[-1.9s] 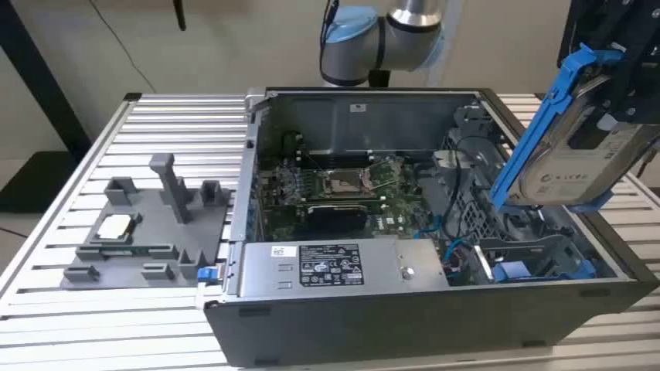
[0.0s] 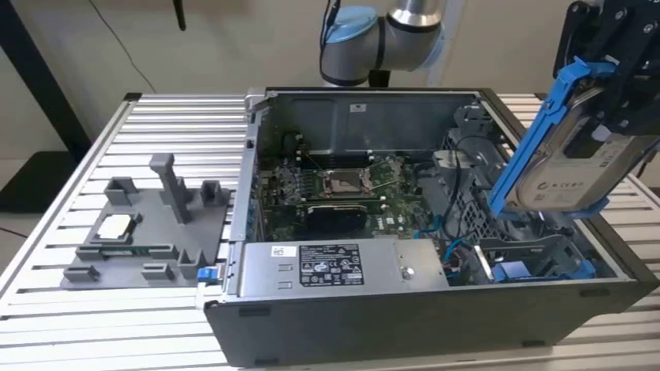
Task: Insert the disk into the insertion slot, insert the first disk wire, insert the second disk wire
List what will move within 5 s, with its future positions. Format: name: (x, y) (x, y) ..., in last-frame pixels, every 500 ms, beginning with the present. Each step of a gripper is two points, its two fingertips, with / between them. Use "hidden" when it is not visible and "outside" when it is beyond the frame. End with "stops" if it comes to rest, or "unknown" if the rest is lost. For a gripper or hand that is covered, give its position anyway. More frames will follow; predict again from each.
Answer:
hard disk in blue caddy: (572, 148) (570, 155) (568, 161) (565, 167) (563, 171) (563, 171) (562, 173) (561, 176) (559, 180) (558, 184) (557, 189)
gripper: (559, 138)/(575, 154) (557, 145)/(572, 161) (556, 151)/(571, 167) (555, 158)/(570, 174) (554, 162)/(569, 178) (554, 162)/(569, 179) (554, 163)/(568, 179) (552, 166)/(566, 182) (549, 170)/(563, 187) (550, 174)/(563, 190) (549, 179)/(563, 196)

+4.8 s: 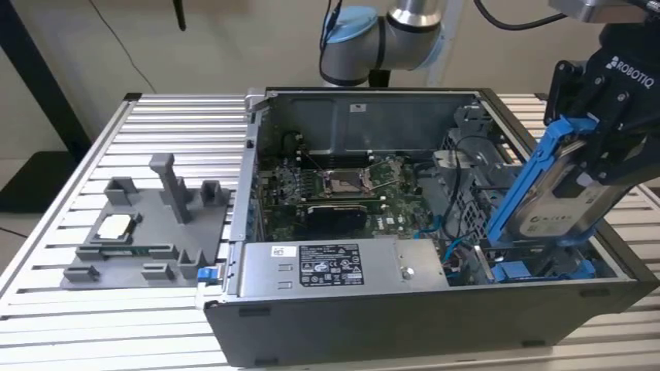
hard disk in blue caddy: (558, 187) (555, 192) (553, 198) (550, 203) (548, 208) (546, 212) (543, 219) (535, 233) (522, 259) (520, 264) (520, 264)
gripper: (550, 177)/(564, 193) (548, 183)/(562, 199) (546, 188)/(560, 204) (543, 193)/(556, 210) (540, 198)/(552, 215) (535, 204)/(548, 221) (532, 210)/(543, 227) (529, 213)/(541, 230) (528, 210)/(544, 232) (534, 201)/(550, 223) (540, 192)/(557, 214)

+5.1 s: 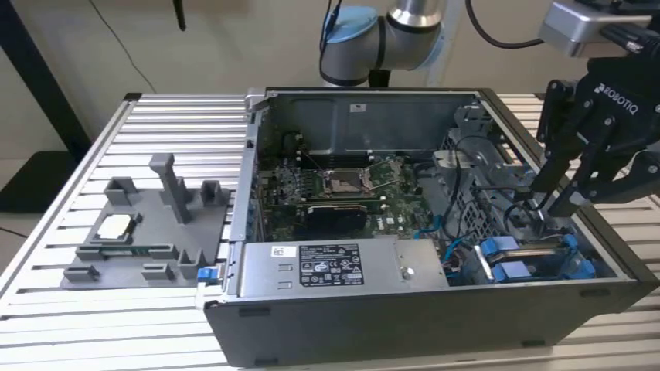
gripper: (541, 190)/(558, 213) (545, 184)/(563, 207) (545, 184)/(563, 206) (544, 183)/(562, 205) (542, 182)/(559, 204) (539, 183)/(555, 205) (534, 185)/(550, 207) (529, 185)/(544, 206) stops

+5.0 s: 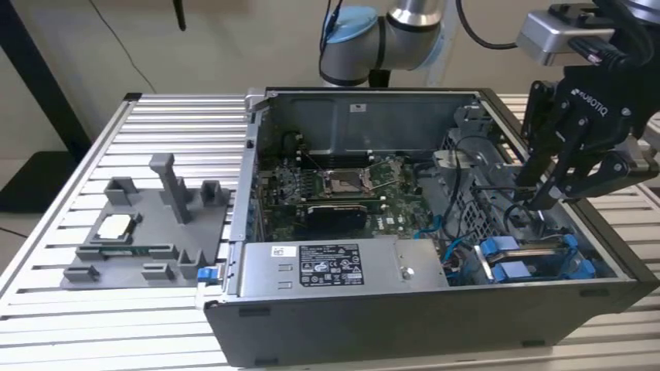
gripper: (525, 184)/(540, 205) (524, 185)/(539, 206) (522, 186)/(536, 208) (519, 185)/(533, 206) (518, 185)/(532, 206) (517, 184)/(530, 205) (516, 184)/(525, 199) (515, 183)/(524, 198) stops

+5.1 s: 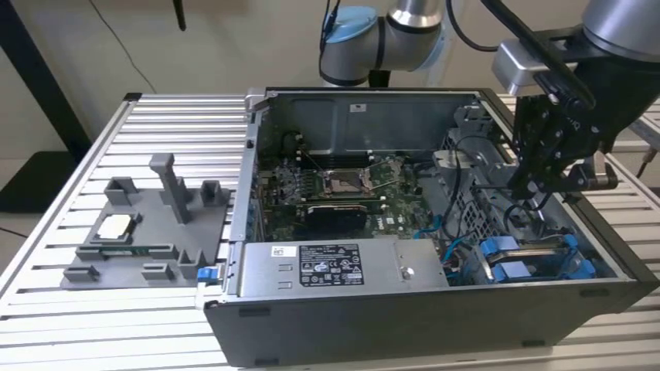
black disk wire with connector: (505, 190) (506, 191) (507, 193) (507, 195) (508, 196) (509, 198) (510, 199) stops
gripper: (517, 188)/(521, 195) (518, 190)/(522, 197) (520, 194)/(524, 201) (522, 198)/(526, 204) (523, 201)/(527, 207) (523, 204)/(527, 210) (525, 205)/(529, 212) (527, 206)/(531, 213) stops

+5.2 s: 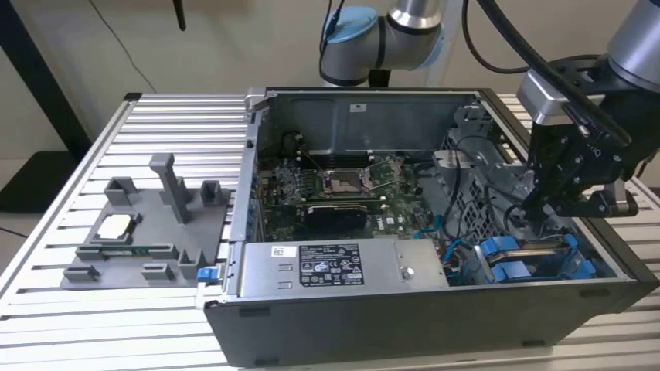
black disk wire with connector: (514, 201) (514, 202) (514, 203) (515, 204) (516, 205) (518, 207) (520, 209) (522, 210) stops
gripper: (532, 210)/(535, 216) (532, 211)/(536, 218) (532, 213)/(536, 220) (532, 215)/(536, 222) (534, 218)/(538, 225) (538, 224)/(542, 231) (538, 227)/(543, 234) (541, 229)/(546, 236) (546, 230)/(551, 237) stops

